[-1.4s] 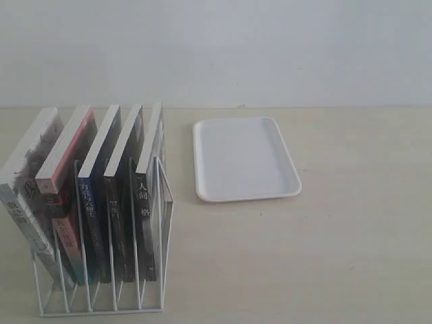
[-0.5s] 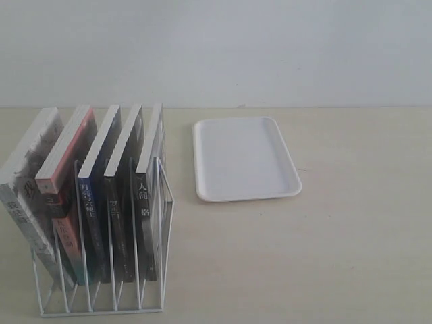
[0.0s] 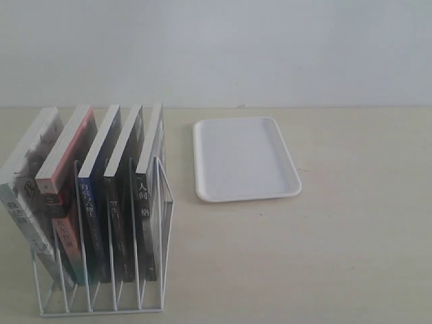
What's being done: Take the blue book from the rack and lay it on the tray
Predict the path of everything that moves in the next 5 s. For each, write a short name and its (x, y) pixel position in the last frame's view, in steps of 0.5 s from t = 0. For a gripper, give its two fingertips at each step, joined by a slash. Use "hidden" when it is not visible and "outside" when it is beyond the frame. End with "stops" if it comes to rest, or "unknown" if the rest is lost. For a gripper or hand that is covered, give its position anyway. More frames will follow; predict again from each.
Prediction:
black book with white lettering: (151, 188) (151, 188) (151, 188) (151, 188) (151, 188) (151, 188) (152, 188) (151, 182) (142, 160) (139, 150) (141, 152)
pink and teal book: (75, 190) (75, 190) (75, 190) (75, 190) (75, 190) (75, 190) (75, 190) (75, 190) (70, 190) stops
robot's right gripper: outside outside (324, 181)/(325, 181) (223, 191)/(254, 182) (143, 113)/(185, 110) (136, 118)/(171, 113) (139, 127)/(173, 122) (148, 148)/(158, 147) (122, 115)/(133, 113) (119, 97)/(131, 97) (124, 105)/(135, 104)

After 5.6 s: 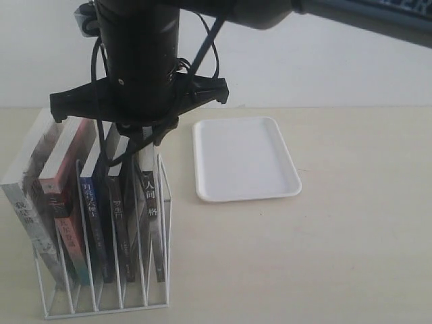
robot's right gripper: (139, 143)/(150, 141) (130, 144)/(159, 139) (112, 115)/(135, 113) (116, 125)/(139, 123) (113, 143)/(135, 140) (117, 137)/(139, 133) (99, 131)/(122, 128) (111, 144)/(132, 140) (110, 159)/(131, 155) (114, 163)/(130, 159) (120, 157)/(136, 155)

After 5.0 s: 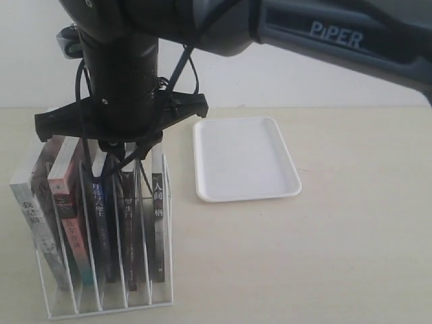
dark brown book: (130, 190) (130, 187) (129, 185) (126, 185) (128, 185) (131, 188) (132, 189) (131, 189) (132, 188) (132, 185) (131, 169)
robot's right gripper: (120, 157)/(136, 155) (120, 134)/(135, 132) (114, 150)/(129, 148) (112, 150)/(127, 148) (118, 154)/(132, 152) (108, 166)/(147, 157) (104, 158)/(148, 146) (113, 155)/(129, 151) (116, 154)/(127, 151) (116, 153)/(126, 151) (114, 127)/(125, 125)

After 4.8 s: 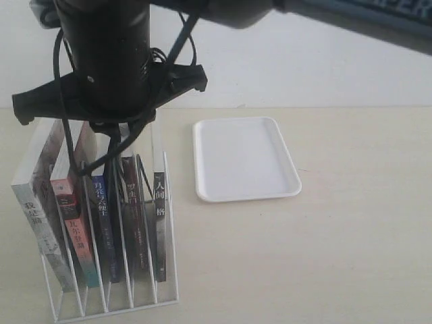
dark brown book: (132, 177) (130, 157) (130, 165) (130, 176) (131, 193) (134, 204) stops
robot's right gripper: (114, 137)/(125, 135) (112, 111)/(123, 109) (108, 107)/(121, 105) (109, 141)/(120, 139) (109, 144)/(120, 142) (93, 145)/(131, 137) (86, 120)/(127, 113) (64, 142)/(107, 136) (66, 163)/(105, 156) (75, 176)/(109, 168) (88, 174)/(100, 171)

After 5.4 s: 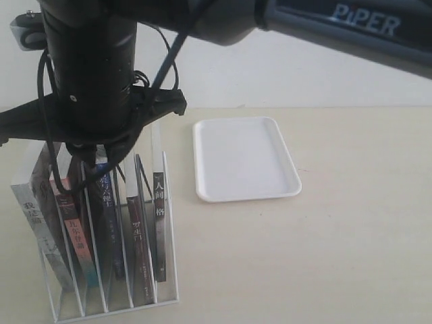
blue book: (111, 180) (106, 161) (101, 142) (97, 124) (102, 88) (147, 49) (207, 18) (243, 28) (251, 58) (263, 85) (251, 100)
robot's right gripper: (87, 163)/(99, 161) (84, 154)/(96, 151) (76, 116)/(89, 114) (69, 68)/(84, 67) (78, 9)/(95, 9) outside outside outside (275, 55)/(280, 46) (283, 70)/(286, 62) (266, 95)/(267, 88)

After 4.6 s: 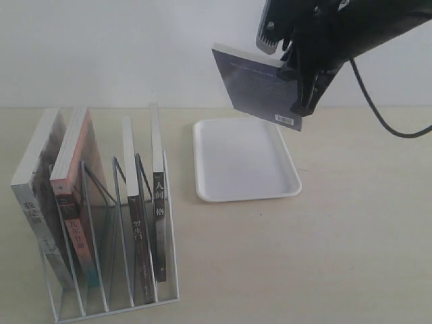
blue book: (259, 88) (249, 104) (234, 113) (230, 112) (230, 119) (231, 128) (240, 152) stops
robot's right gripper: (278, 74)/(280, 66) (266, 98)/(266, 90) (251, 108)/(251, 100) (250, 114)/(251, 107) (250, 123)/(251, 110) (249, 141)/(252, 118) (250, 134)/(257, 112) (300, 83)/(300, 83) (278, 123)/(279, 123) (278, 123)/(278, 123) (275, 122)/(275, 122)

